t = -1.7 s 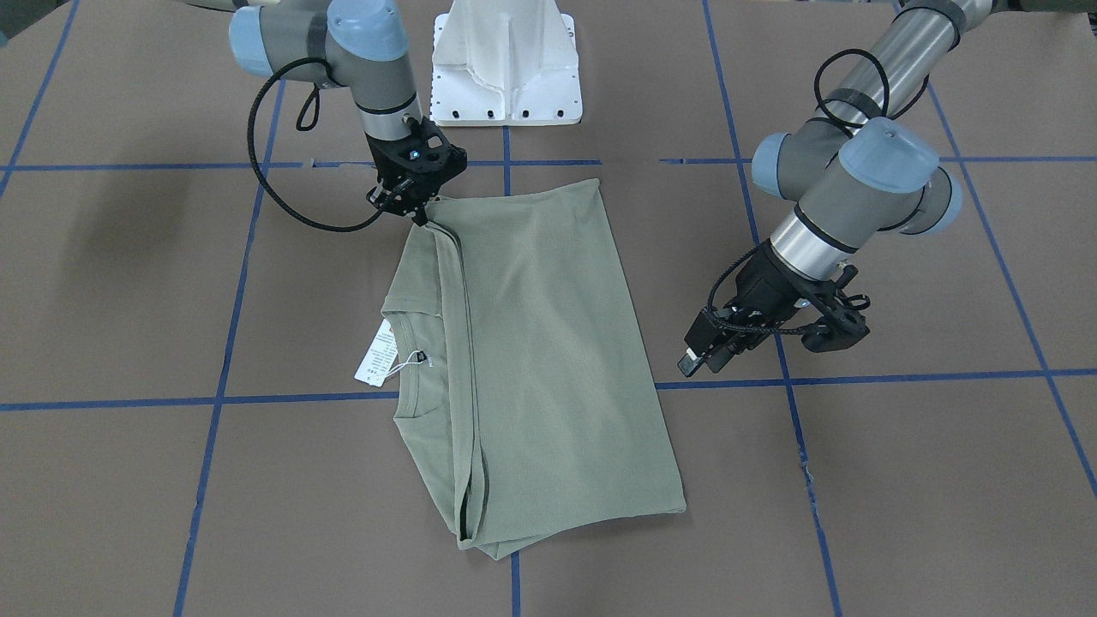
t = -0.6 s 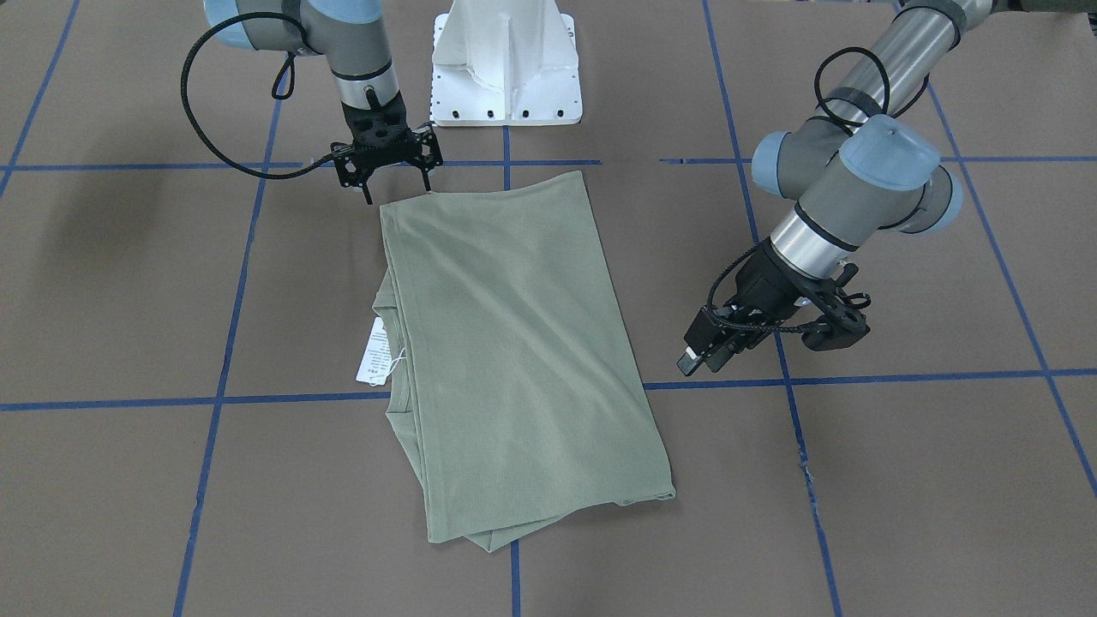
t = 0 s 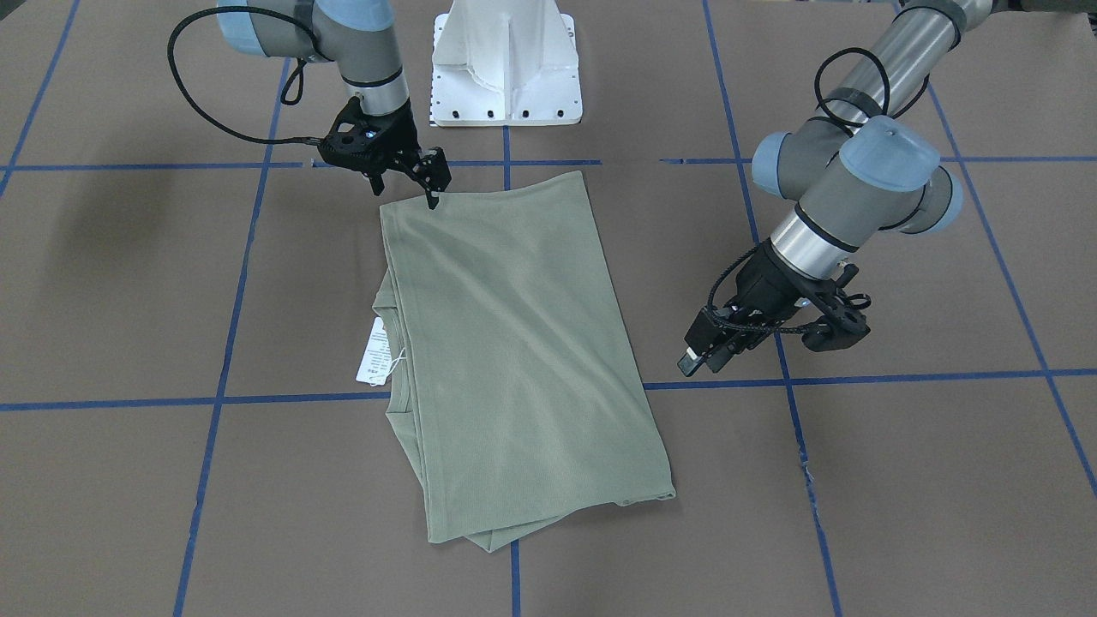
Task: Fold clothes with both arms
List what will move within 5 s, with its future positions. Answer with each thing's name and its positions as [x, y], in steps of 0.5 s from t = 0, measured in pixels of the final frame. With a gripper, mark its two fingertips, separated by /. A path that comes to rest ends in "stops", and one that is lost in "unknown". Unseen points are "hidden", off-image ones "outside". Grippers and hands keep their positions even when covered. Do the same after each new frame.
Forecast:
robot's left gripper: [709, 369]/[683, 372] [708, 368]/[683, 371] [708, 369]/[683, 371] [708, 368]/[683, 371] [704, 344]/[681, 347] [641, 255]/[621, 260] [599, 194]/[577, 203] [592, 175]/[570, 185] [591, 171]/[569, 181] [589, 171]/[571, 180] [577, 168]/[576, 168]
robot's right gripper: [433, 207]/[383, 195] [439, 223]/[395, 206] [442, 224]/[408, 210] [429, 217]/[426, 215] [432, 209]/[429, 207] [438, 186]/[435, 184] [439, 178]/[436, 177] stops

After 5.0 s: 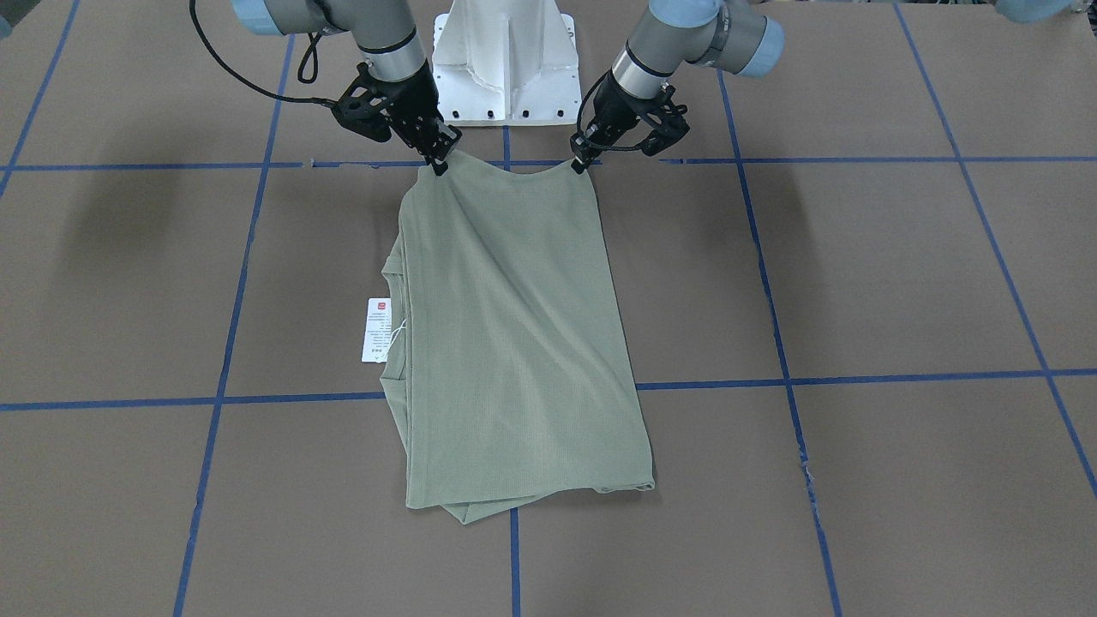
green shirt with tag: [511, 343] [508, 330] [505, 318] [504, 314] [513, 337] [520, 350] [527, 361] stops
robot's left gripper: [577, 170]/[576, 171] [583, 111]/[582, 112] [576, 108]/[575, 108] [598, 234]/[597, 235] [612, 332]/[611, 333] [673, 442]/[664, 446] [725, 449]/[693, 460] [799, 416]/[766, 418] [830, 401]/[797, 401] stops
robot's right gripper: [442, 173]/[439, 171] [436, 129]/[433, 128] [422, 130]/[419, 129] [422, 234]/[419, 232] [436, 342]/[433, 340] [448, 451]/[404, 436] [396, 473]/[330, 457] [415, 420]/[370, 412] [476, 365]/[476, 365] [460, 395]/[460, 395] [341, 469]/[341, 469]

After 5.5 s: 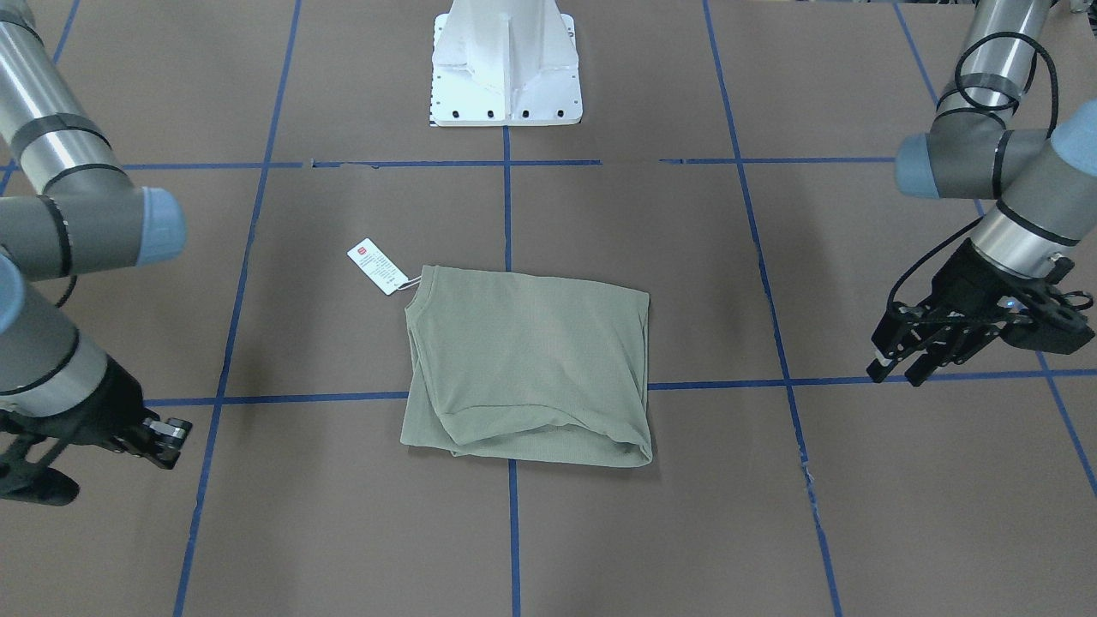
robot's left gripper: [904, 383]/[869, 379] [1086, 360]/[1038, 351] outside outside outside/[1088, 200] outside outside outside stops
robot's right gripper: [180, 463]/[180, 463] outside outside outside outside outside outside outside outside stops

